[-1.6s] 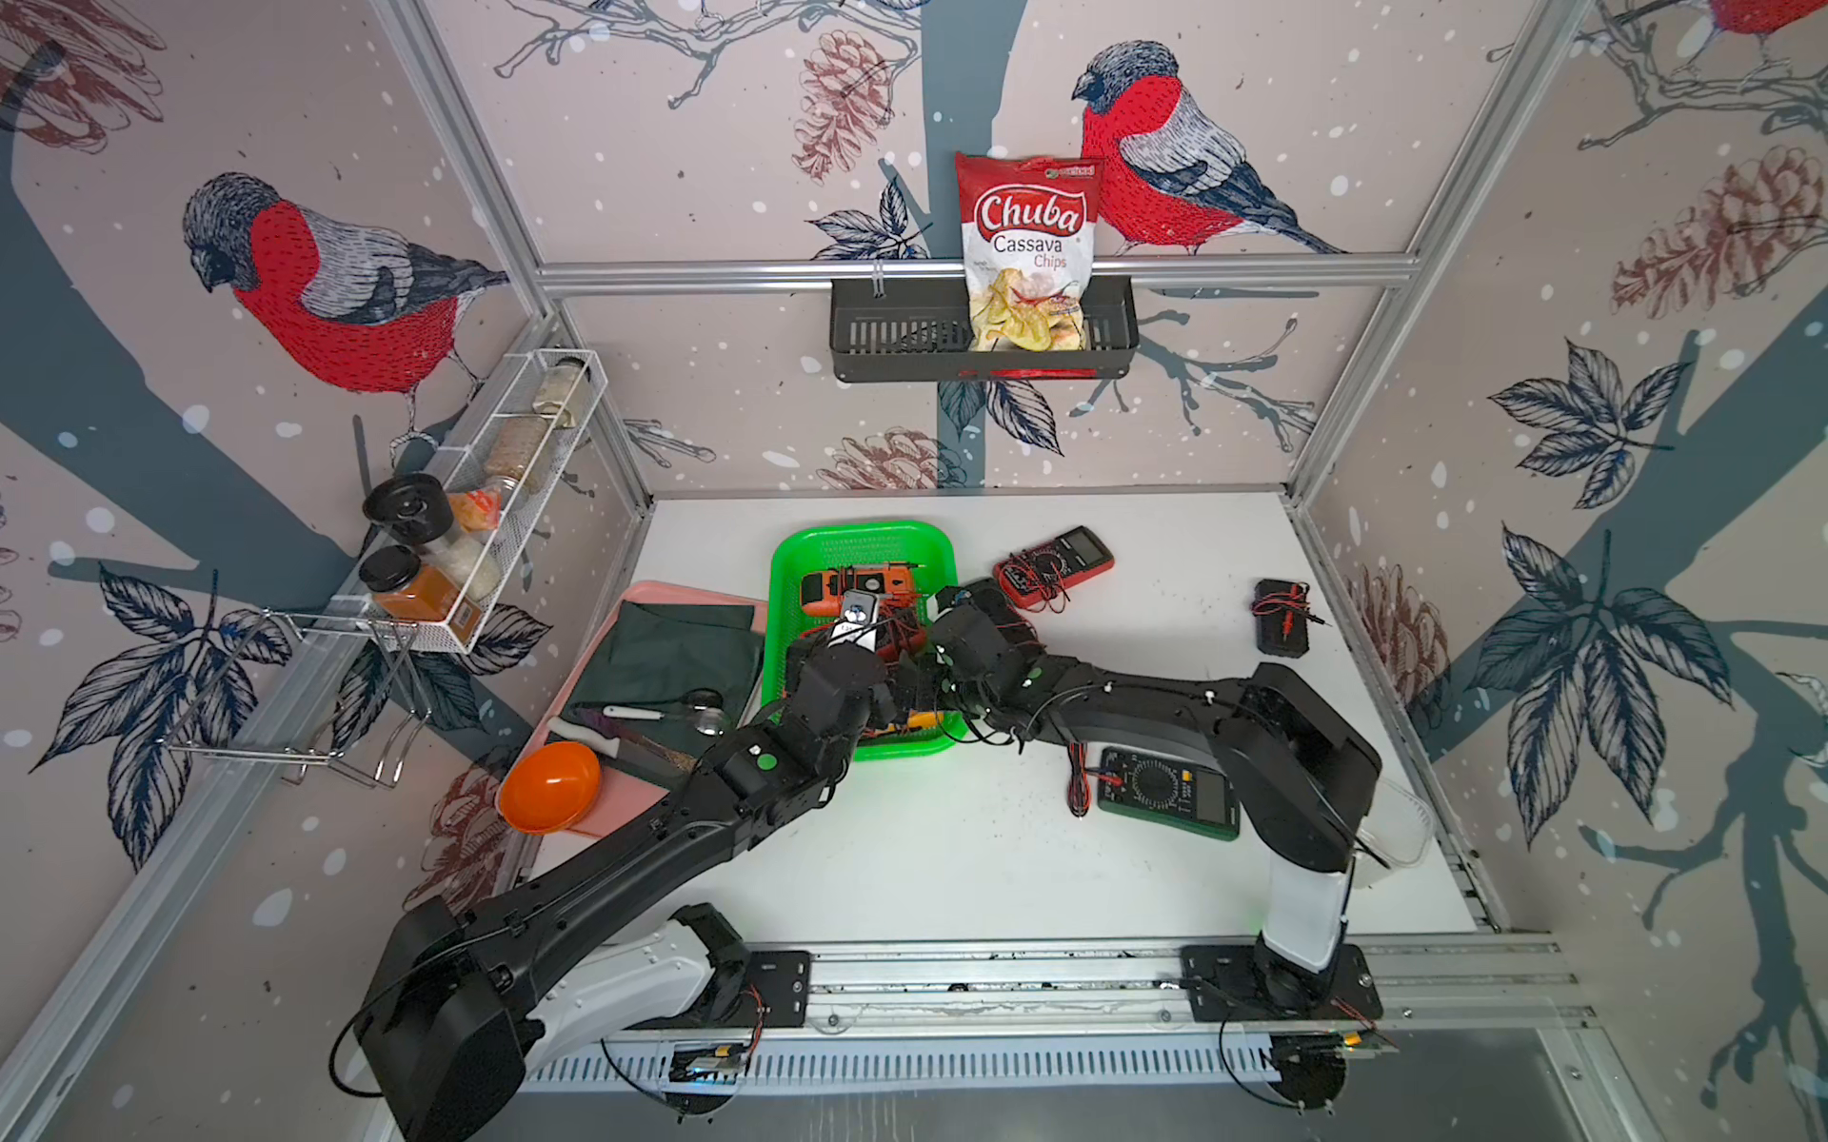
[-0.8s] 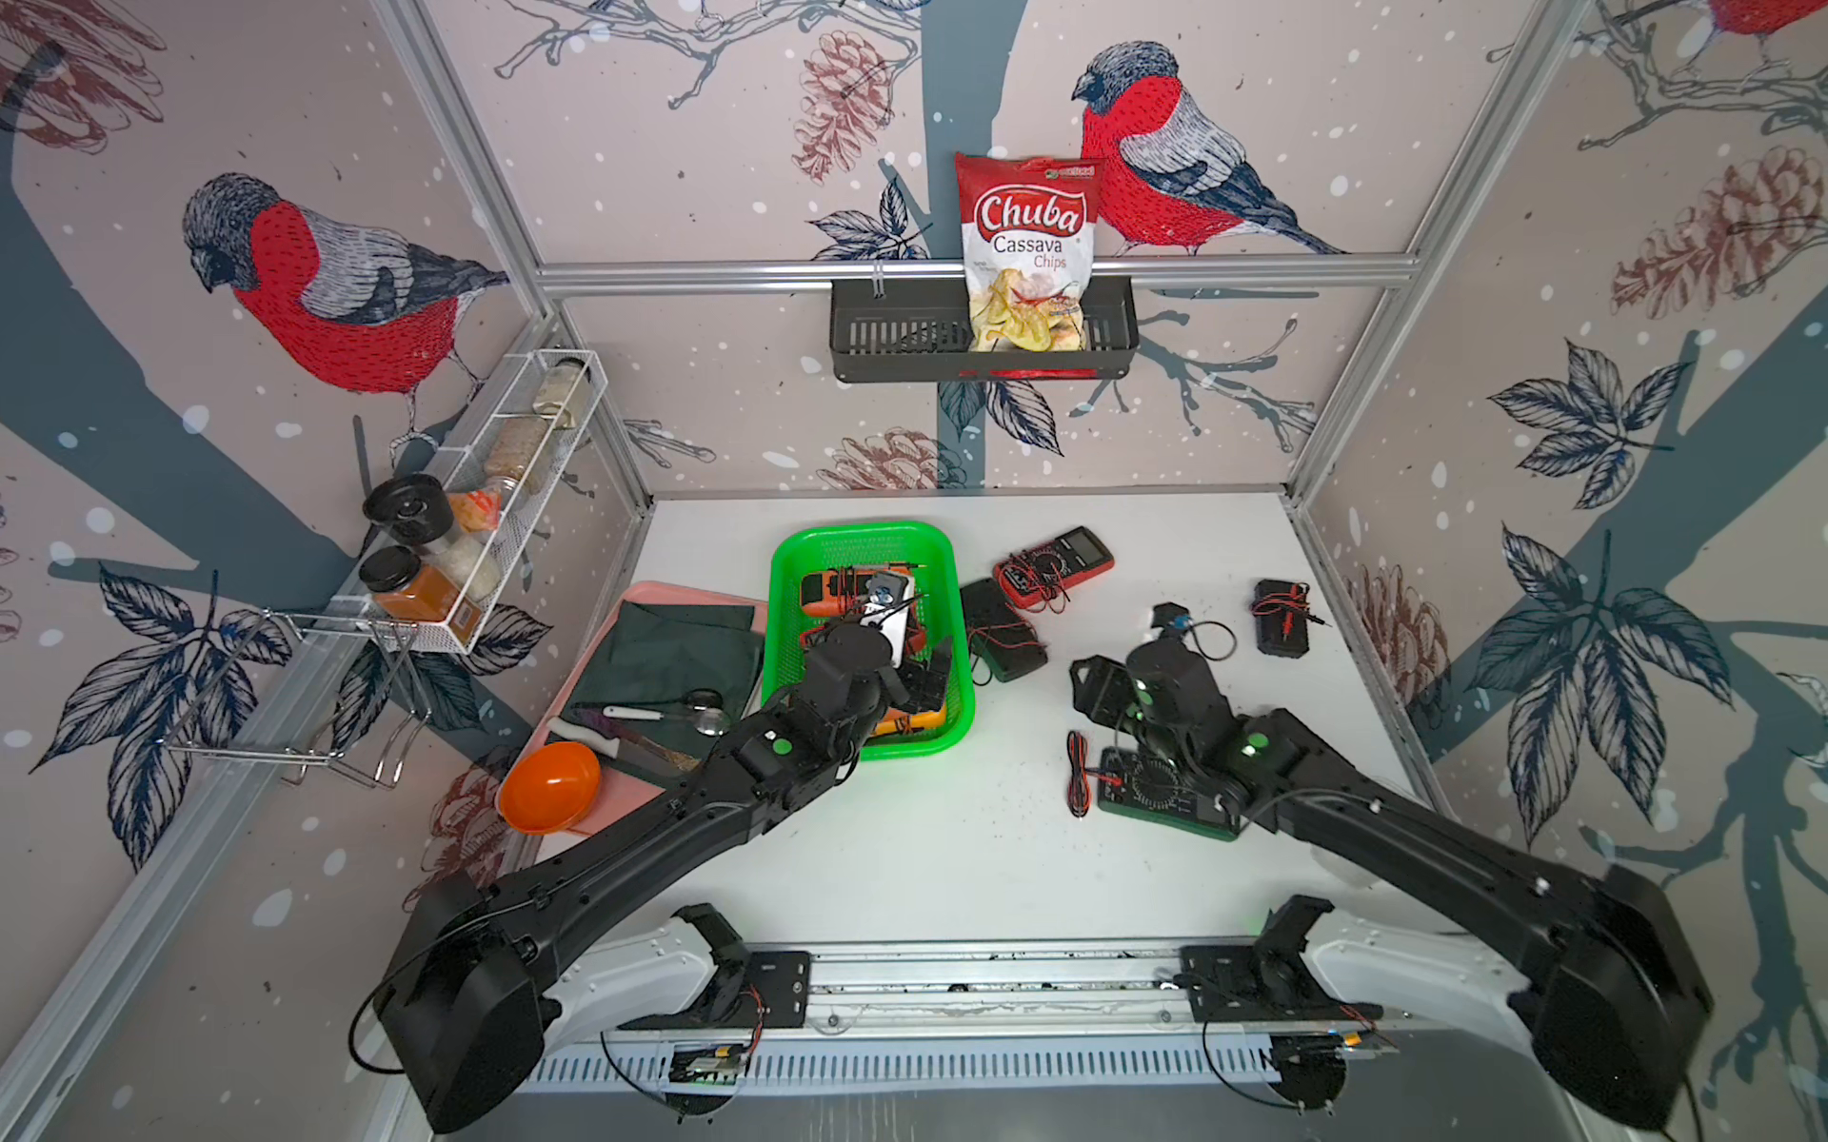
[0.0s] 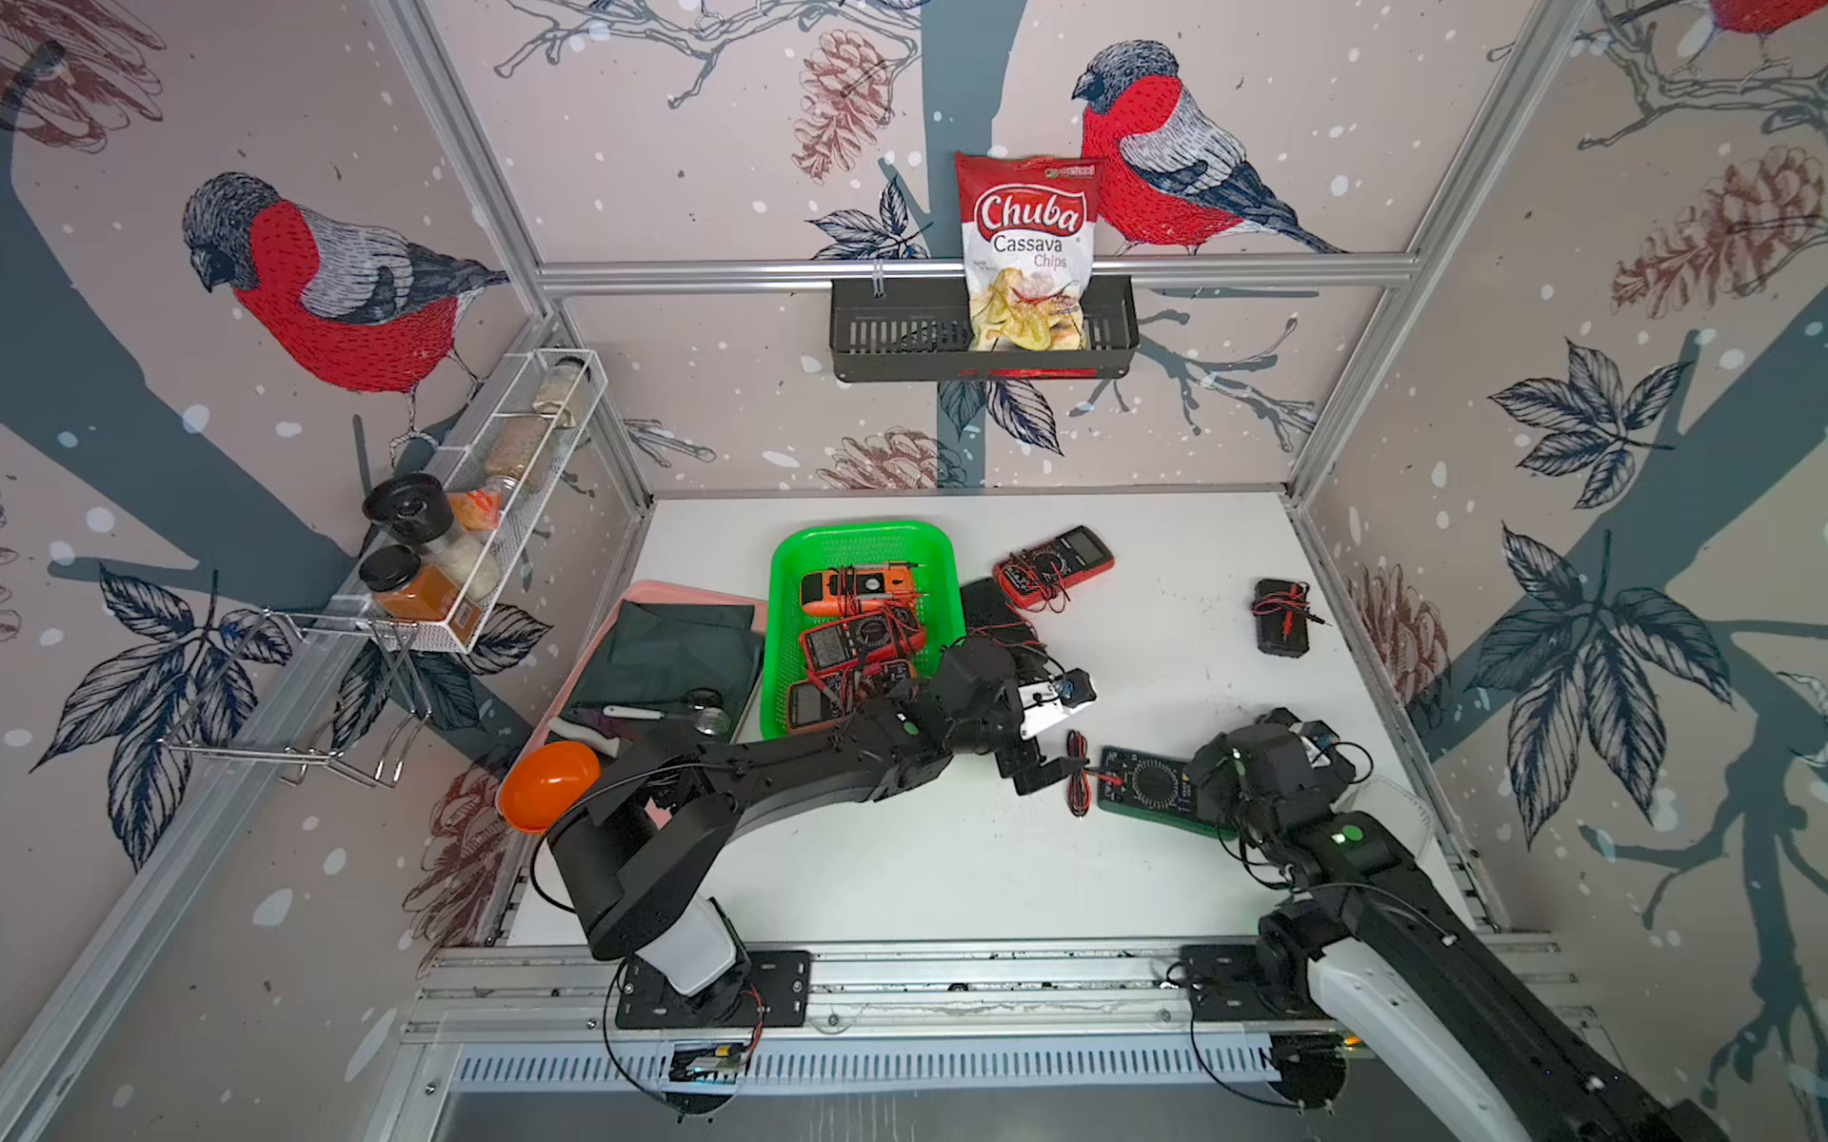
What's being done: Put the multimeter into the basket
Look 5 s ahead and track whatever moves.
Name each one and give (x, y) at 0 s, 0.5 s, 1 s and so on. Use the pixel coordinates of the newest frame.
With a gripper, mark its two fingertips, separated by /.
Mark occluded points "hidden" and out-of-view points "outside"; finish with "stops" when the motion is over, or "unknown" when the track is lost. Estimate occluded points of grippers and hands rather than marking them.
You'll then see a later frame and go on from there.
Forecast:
dark green multimeter: (1165, 791) (1145, 778) (1124, 765) (1123, 762) (1123, 762) (1125, 752) (1128, 734) (1104, 693) (971, 562) (900, 540) (886, 551)
robot's left gripper: (1062, 685)/(1086, 761) (1081, 700)/(1092, 778) (1081, 705)/(1093, 780) (1097, 722)/(1107, 795) (1095, 733)/(1103, 804) (1113, 738)/(1116, 791) (1107, 723)/(1105, 784) (1107, 650)/(1104, 715) (961, 537)/(970, 596) (891, 515)/(904, 567) (878, 524)/(891, 575)
robot's right gripper: (1201, 752)/(1259, 808) (1170, 737)/(1219, 789) (1143, 703)/(1190, 749) (1209, 664)/(1254, 715) (1221, 671)/(1266, 723) (1221, 673)/(1266, 725) (1237, 659)/(1282, 712) (1283, 626)/(1335, 681) (1273, 634)/(1326, 687) (1257, 638)/(1311, 689) (1242, 637)/(1295, 686)

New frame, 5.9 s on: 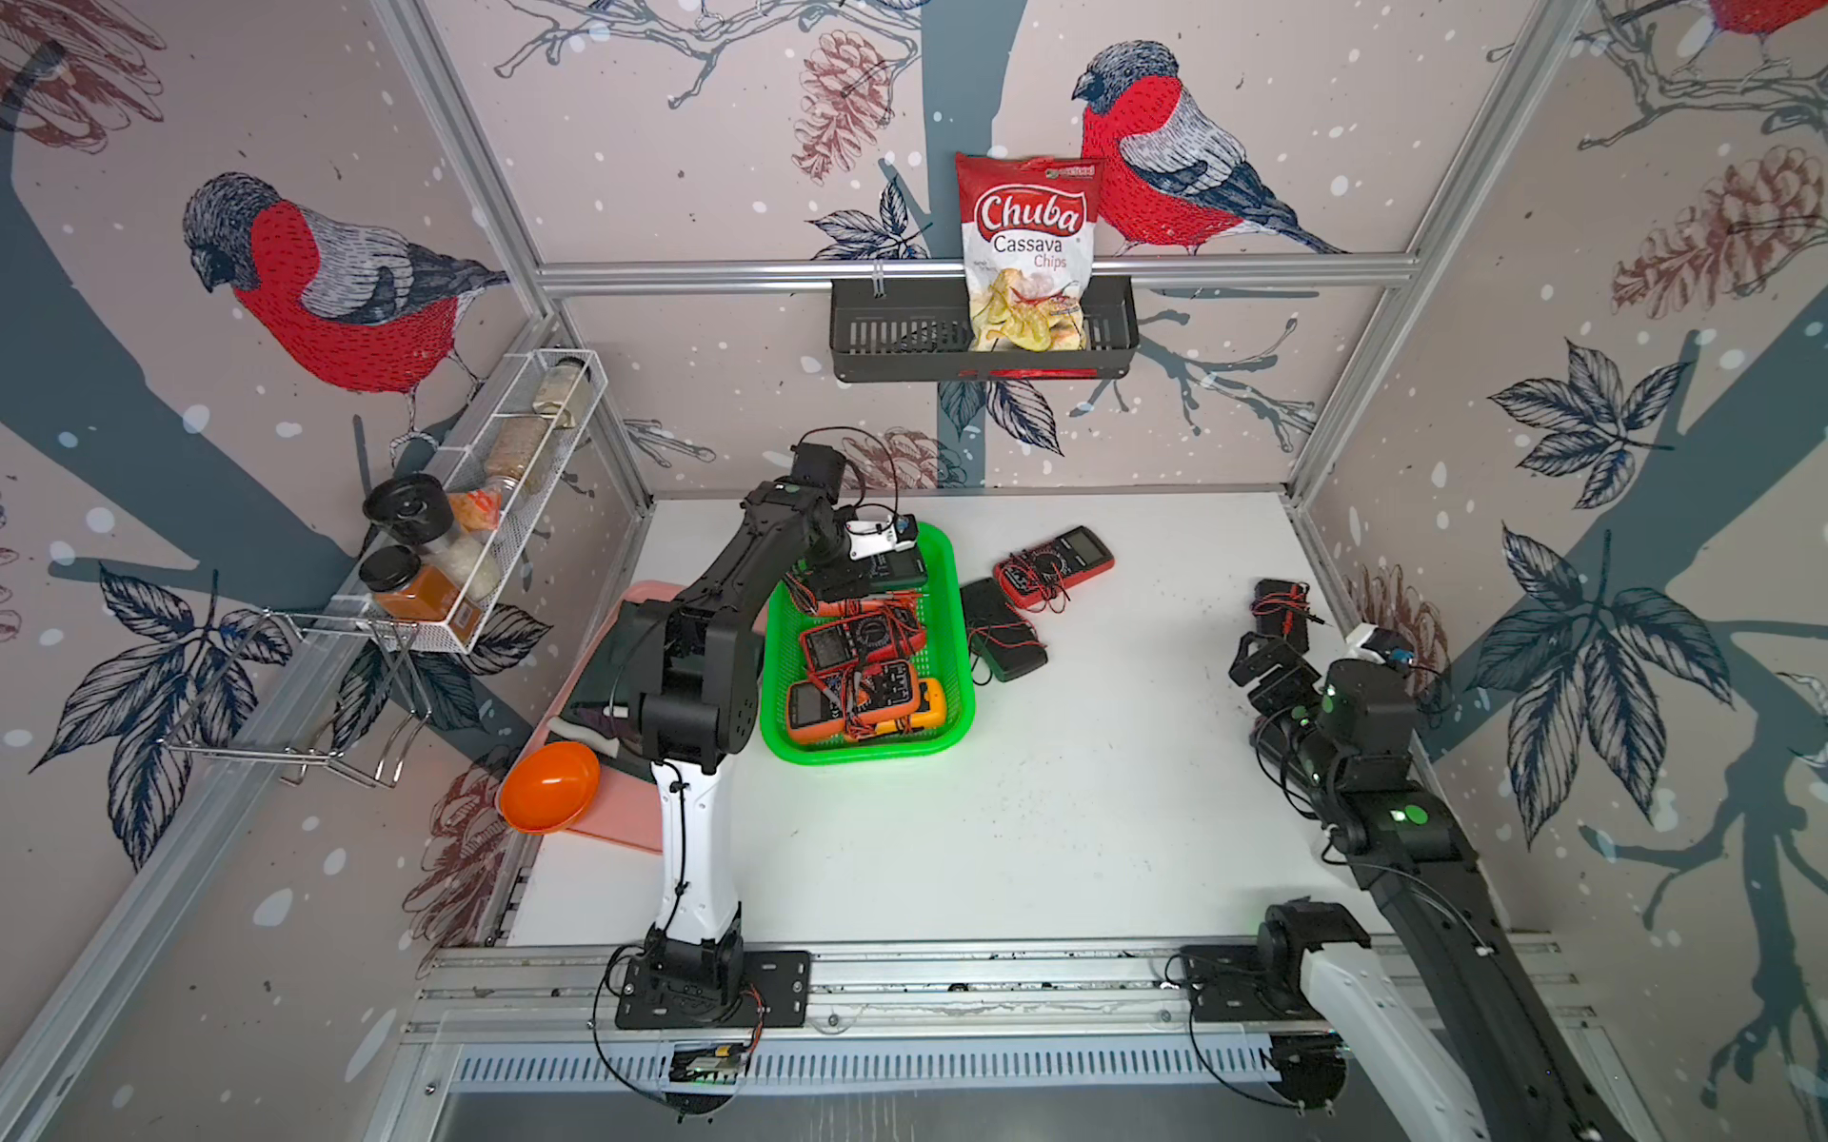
black multimeter: (1002, 628) (1002, 628) (1002, 628) (1002, 628) (1002, 628) (1002, 628) (1002, 628) (1007, 628) (1020, 589) (991, 543) (928, 538)
robot's left gripper: (856, 542)/(865, 591) (870, 553)/(876, 602) (873, 534)/(880, 595) (873, 492)/(903, 557) (797, 547)/(866, 563) (790, 577)/(859, 585) (791, 585)/(860, 592) (777, 597)/(847, 600) (747, 603)/(819, 593) (729, 620)/(800, 601) (703, 629)/(773, 598)
robot's right gripper: (1247, 637)/(1300, 687) (1247, 639)/(1300, 688) (1240, 640)/(1293, 689) (1135, 629)/(1199, 651) (1020, 619)/(1078, 607) (979, 636)/(1029, 612) (969, 649)/(1016, 622) (973, 648)/(1013, 623) (1002, 611)/(1049, 584) (986, 567)/(1036, 534) (917, 567)/(959, 524)

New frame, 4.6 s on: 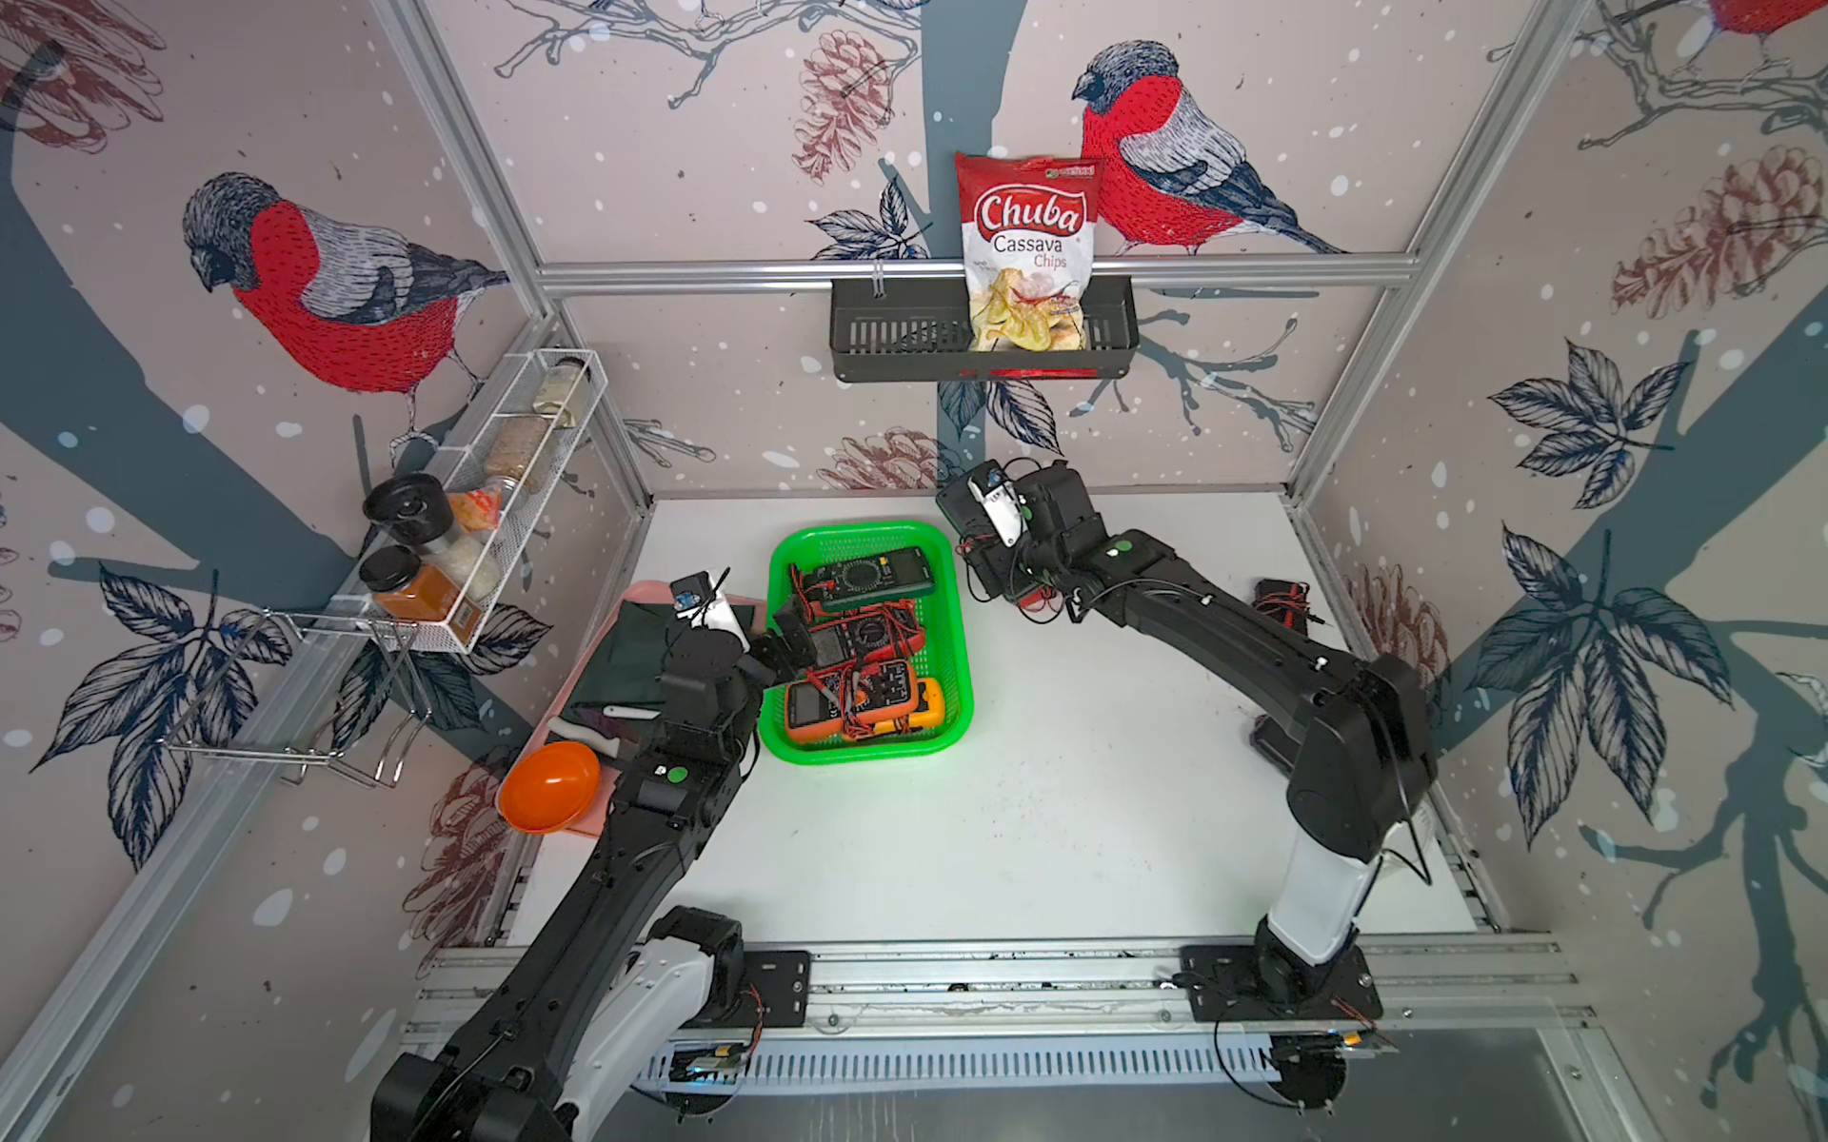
black multimeter: (983, 534) (914, 540) (880, 557) (876, 582) (869, 606) (861, 632) stops
robot's left gripper: (724, 622)/(795, 600) (698, 632)/(767, 598) (681, 644)/(748, 603) (674, 650)/(738, 603) (674, 652)/(739, 606) (673, 653)/(738, 606) (678, 651)/(743, 605) (700, 628)/(767, 593) (759, 554)/(812, 540) (779, 574)/(824, 569) (760, 607)/(806, 603)
robot's right gripper: (971, 557)/(1021, 523) (910, 568)/(950, 525) (881, 588)/(915, 540) (878, 614)/(906, 564) (871, 640)/(893, 588) (864, 663)/(876, 607) (861, 672)/(870, 607) (871, 672)/(883, 599) (951, 572)/(1014, 537) (1064, 543)/(1131, 554) (1096, 545)/(1161, 565)

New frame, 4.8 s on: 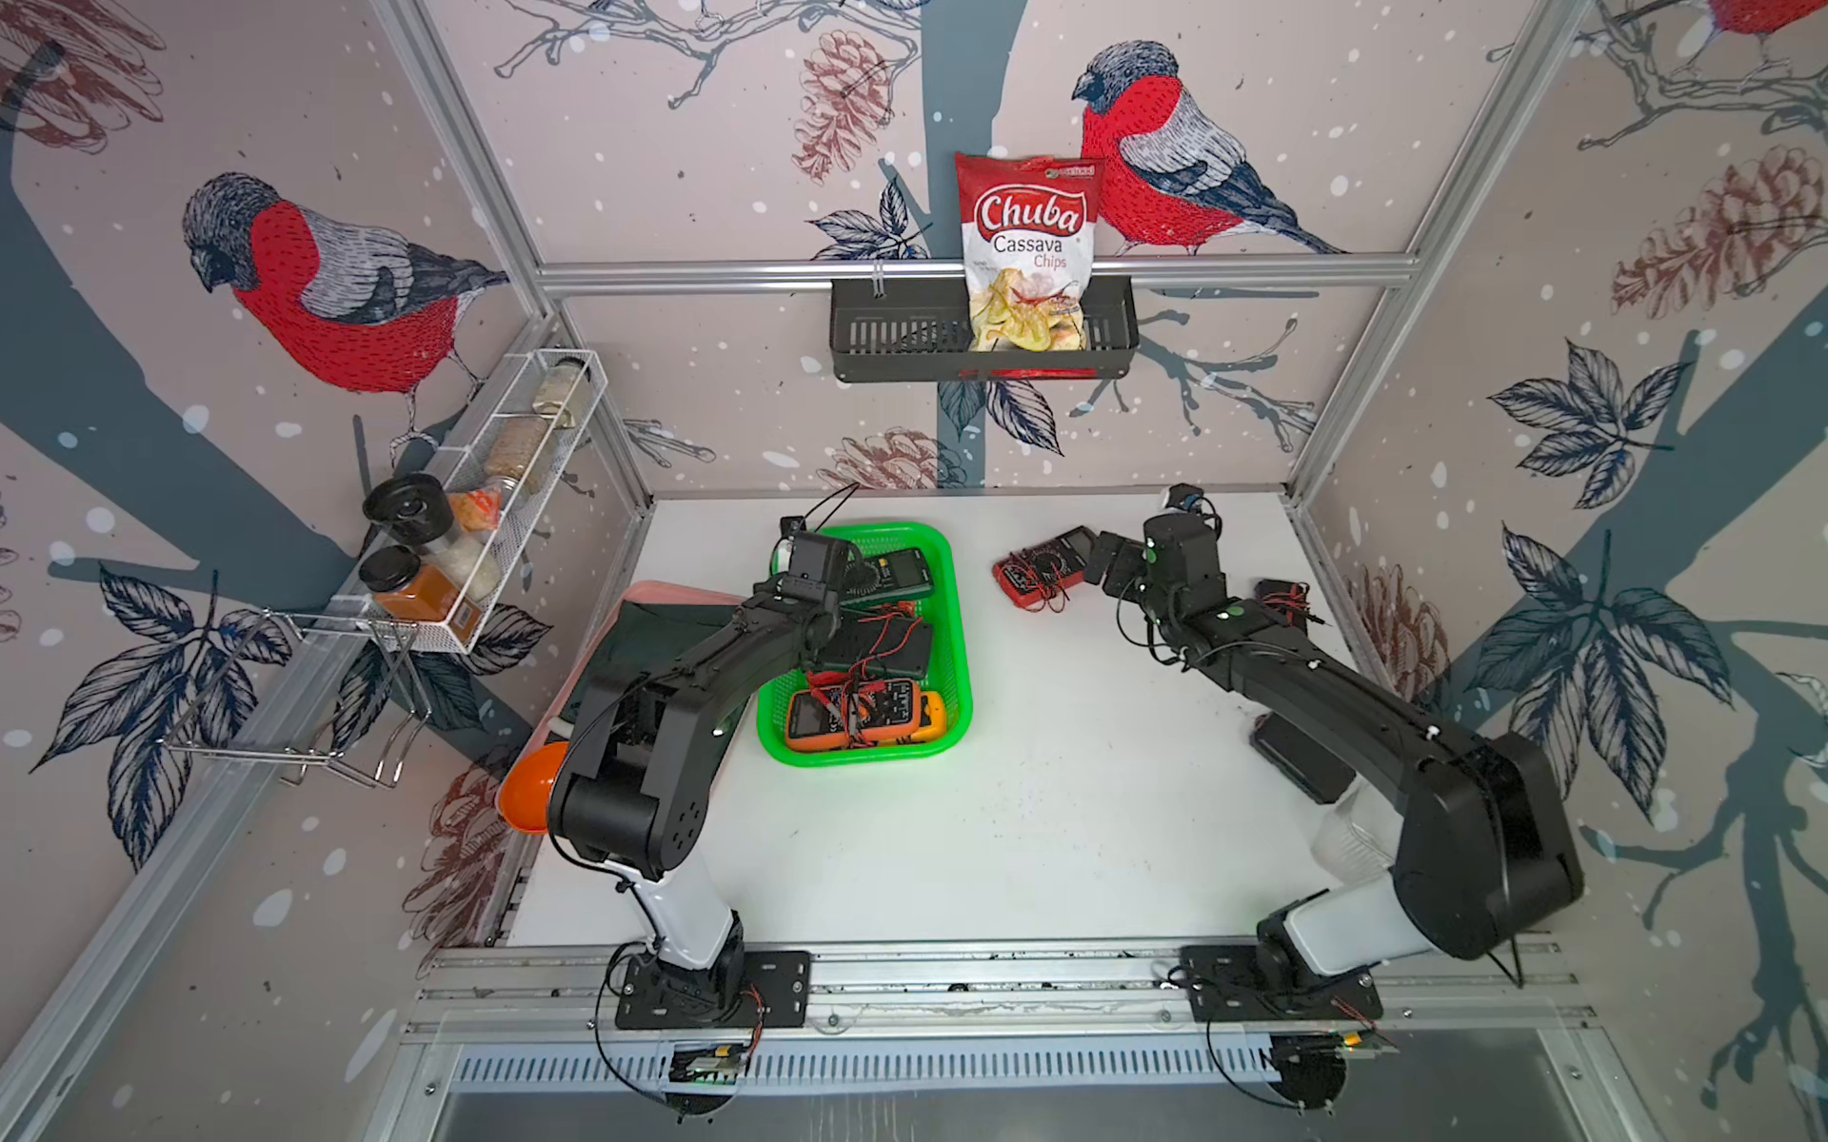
red multimeter: (1051, 565) (1051, 565) (1051, 565) (1051, 565) (1051, 565) (1047, 573) (1036, 591) (1025, 610) (1023, 614) (1023, 614) (1020, 594)
robot's left gripper: (768, 598)/(812, 594) (752, 616)/(799, 611) (734, 602)/(806, 586) stops
robot's right gripper: (1094, 543)/(1160, 562) (1101, 548)/(1166, 569) (1086, 509)/(1132, 521) (1043, 496)/(1074, 501) (1033, 509)/(1065, 514) (1050, 524)/(1084, 529) (1043, 588)/(1081, 589) (1004, 599)/(1063, 592) (992, 606)/(1049, 595) (991, 631)/(1046, 615) (1003, 620)/(1053, 597)

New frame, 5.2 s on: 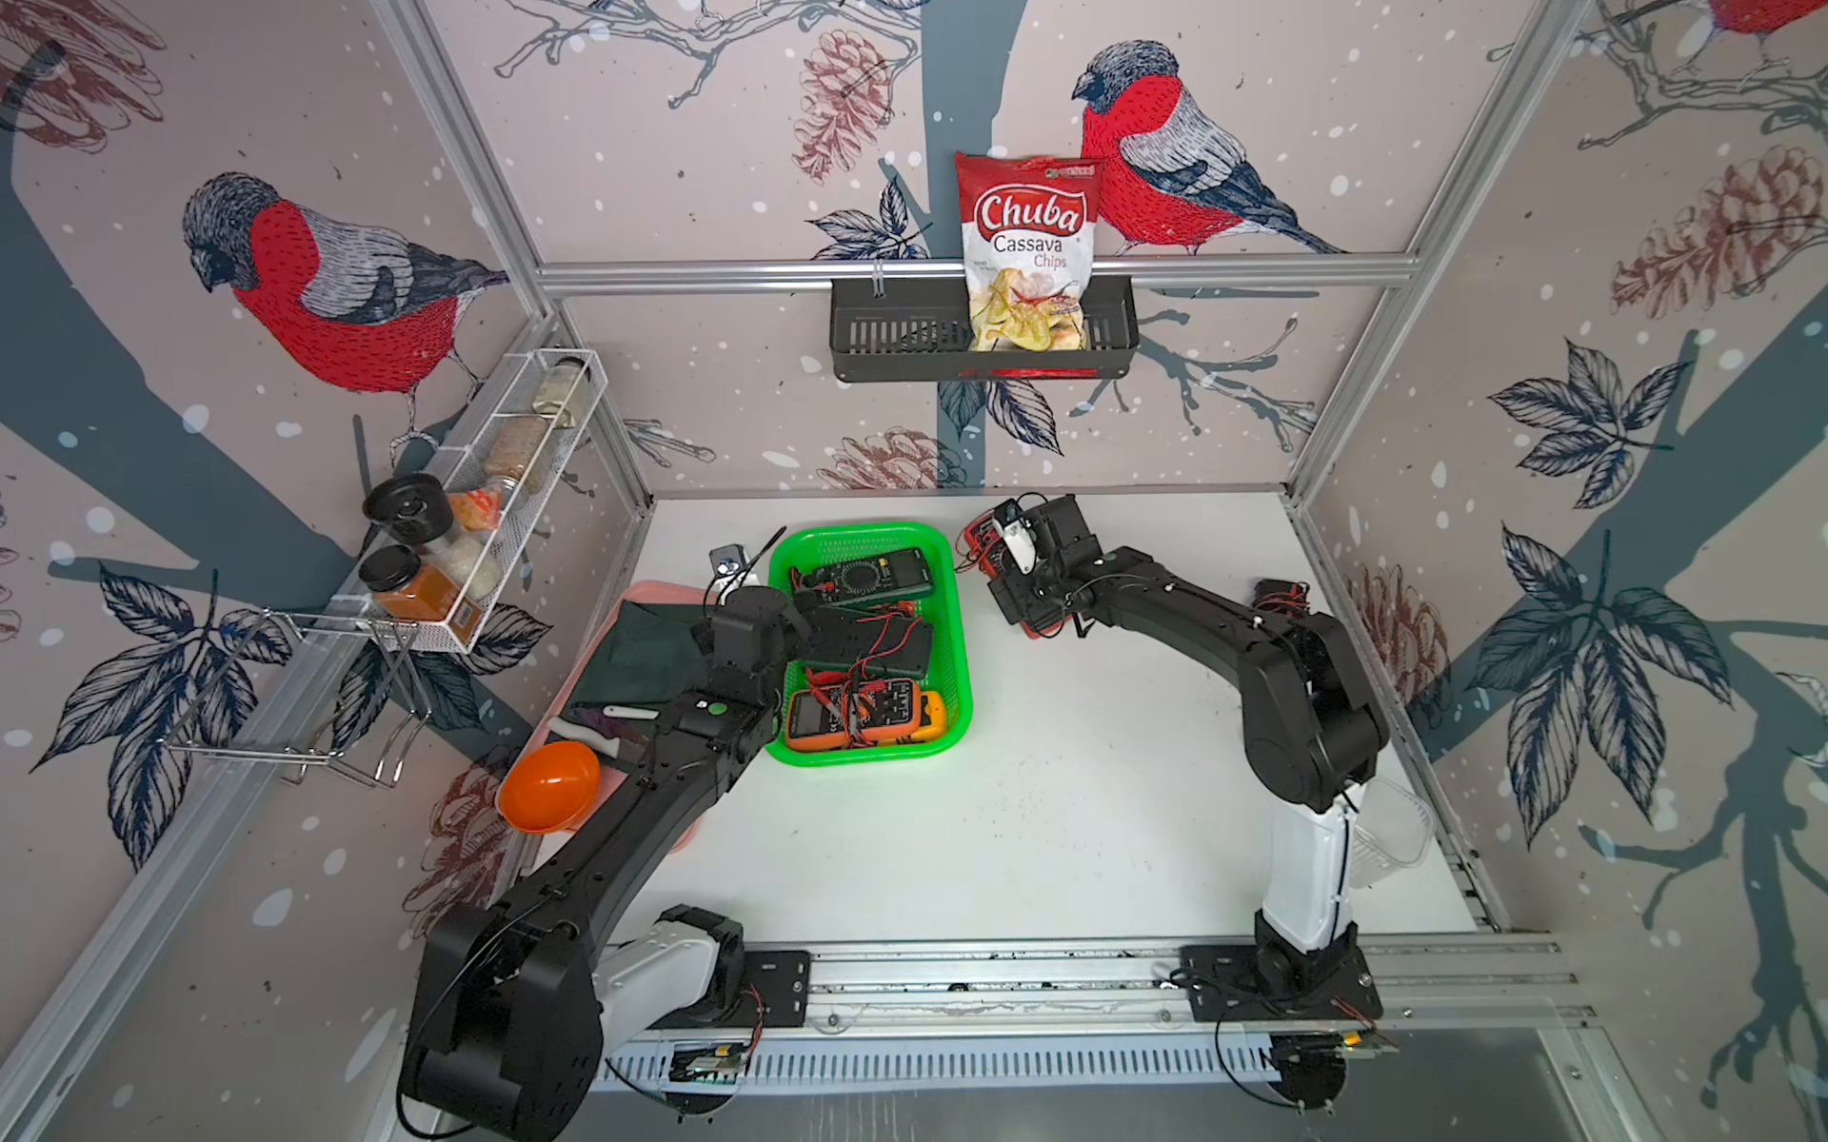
red multimeter: (1014, 571) (936, 517) (884, 522) (860, 555) stops
robot's right gripper: (997, 593)/(1045, 562) (934, 547)/(972, 498) (881, 558)/(907, 501) (863, 591)/(880, 532) (862, 602)/(877, 538) (871, 597)/(888, 529) (980, 513)/(1038, 472) (1236, 519)/(1303, 541) (1290, 575)/(1352, 605) (1250, 592)/(1314, 610) (1241, 604)/(1301, 619)

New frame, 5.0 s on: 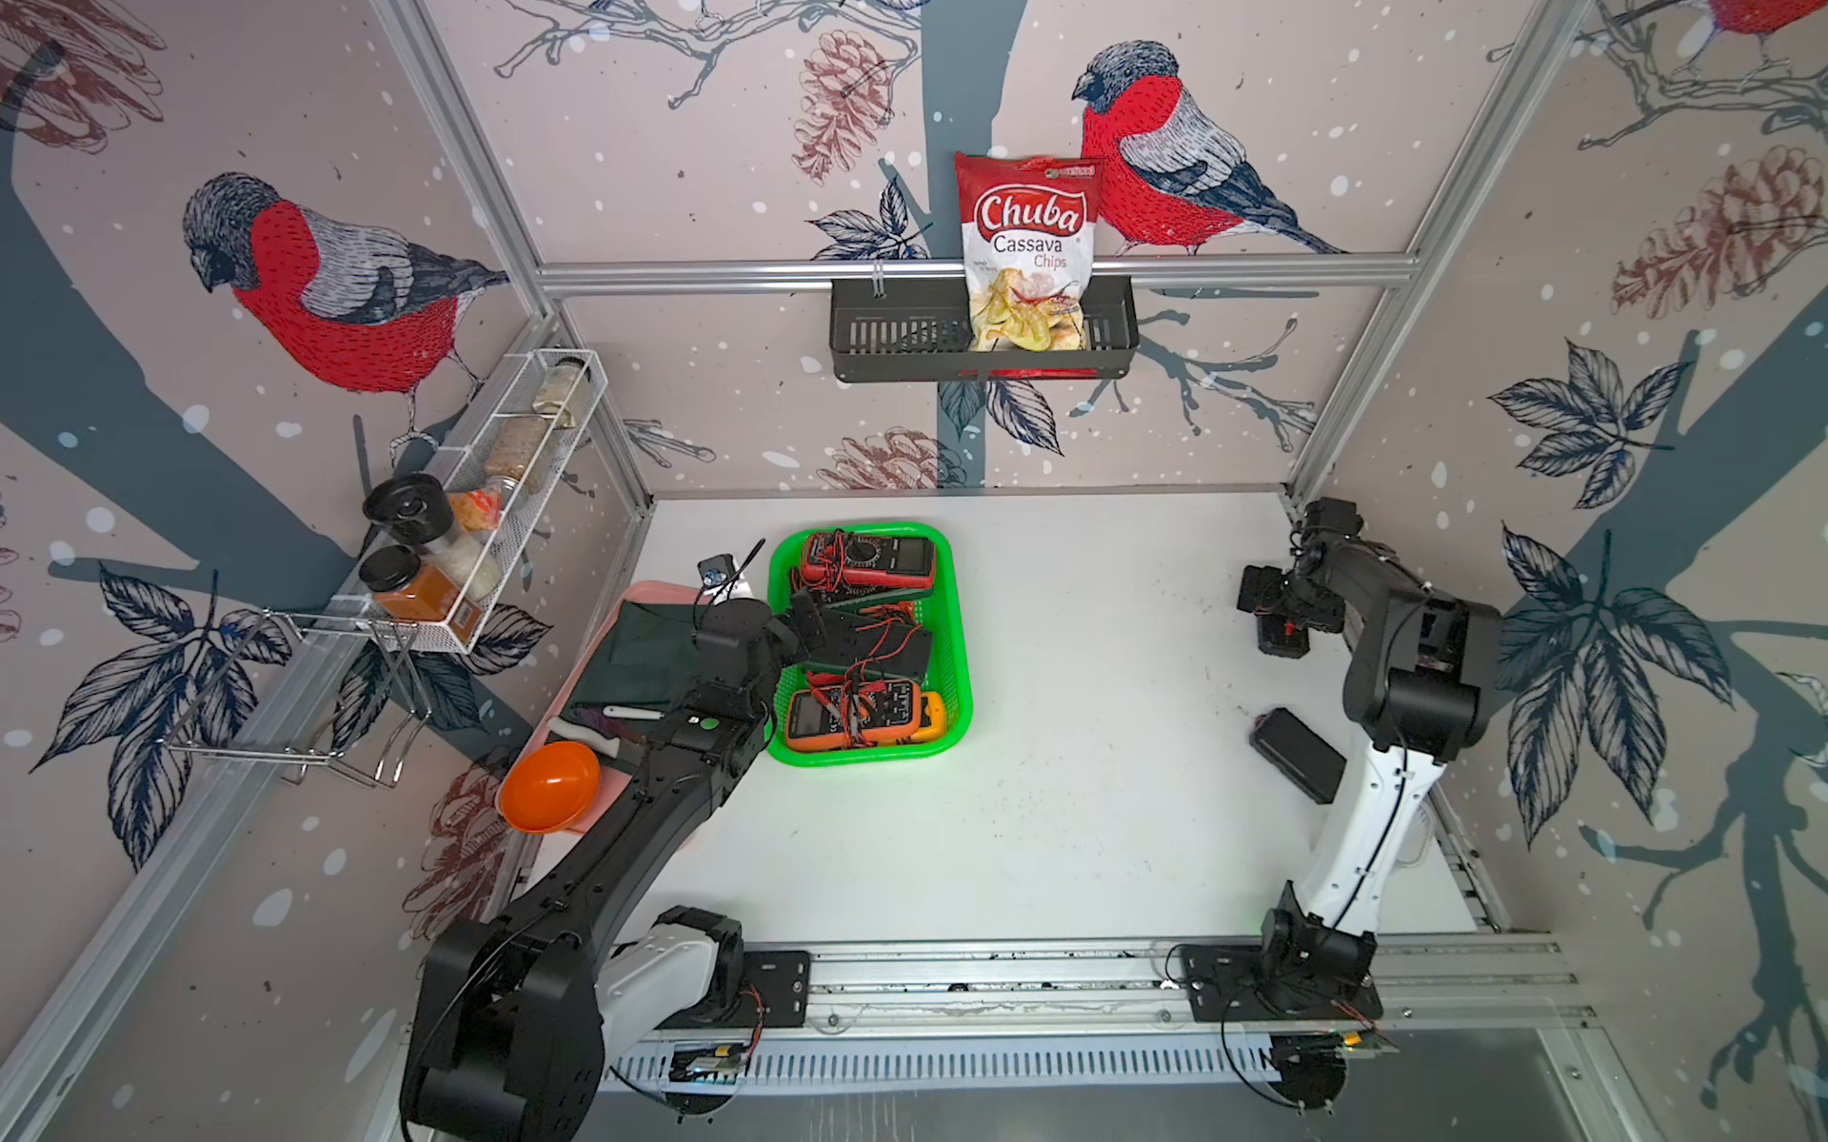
small black multimeter with red leads: (1283, 617) (1234, 600) (1105, 545) (944, 539) (857, 578) (845, 609) stops
robot's left gripper: (736, 614)/(805, 592) (734, 615)/(803, 593) (714, 637)/(782, 607) (706, 646)/(773, 613) (698, 648)/(765, 612) (695, 649)/(762, 612) (693, 651)/(760, 614) (691, 650)/(758, 612) (706, 637)/(773, 605) (755, 619)/(825, 601) (811, 604)/(882, 598)
robot's right gripper: (1242, 604)/(1303, 619) (1202, 596)/(1245, 604) (1075, 545)/(1117, 532) (918, 557)/(950, 521) (852, 608)/(874, 564) (839, 632)/(856, 586) (828, 637)/(850, 574) (828, 626)/(853, 556) (948, 567)/(1010, 536) (1147, 645)/(1218, 672) (1248, 702)/(1313, 751)

